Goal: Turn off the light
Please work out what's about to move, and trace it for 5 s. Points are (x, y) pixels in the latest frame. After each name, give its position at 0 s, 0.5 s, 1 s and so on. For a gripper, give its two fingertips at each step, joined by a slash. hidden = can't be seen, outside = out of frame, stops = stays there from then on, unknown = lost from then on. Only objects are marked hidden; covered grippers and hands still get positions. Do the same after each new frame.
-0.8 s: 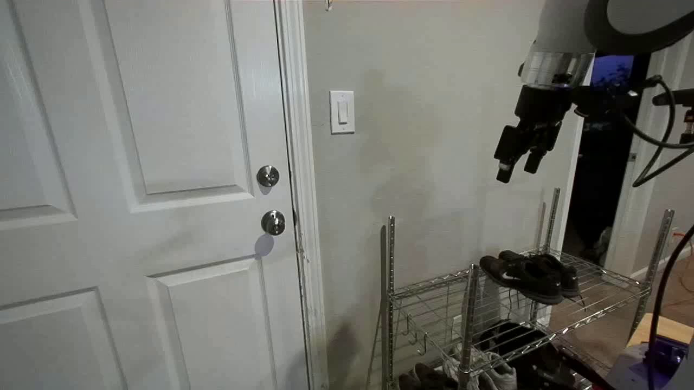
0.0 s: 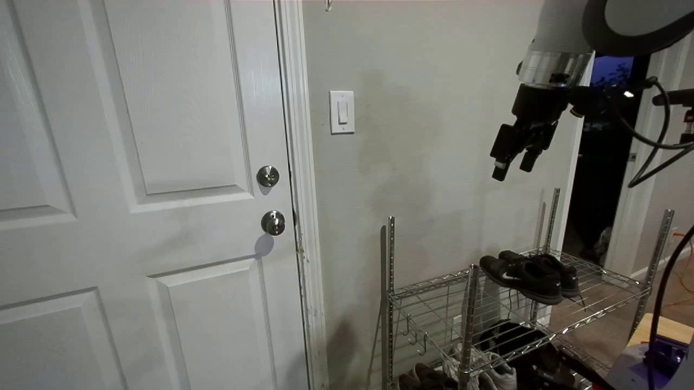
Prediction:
robot gripper: (498, 179)/(525, 170) (453, 168)/(481, 161) (411, 157)/(439, 152) (385, 140)/(412, 134) (373, 133)/(387, 130) (369, 128)/(373, 128) (359, 127)/(362, 126) (351, 125)/(355, 123) (348, 122)/(351, 121) stops

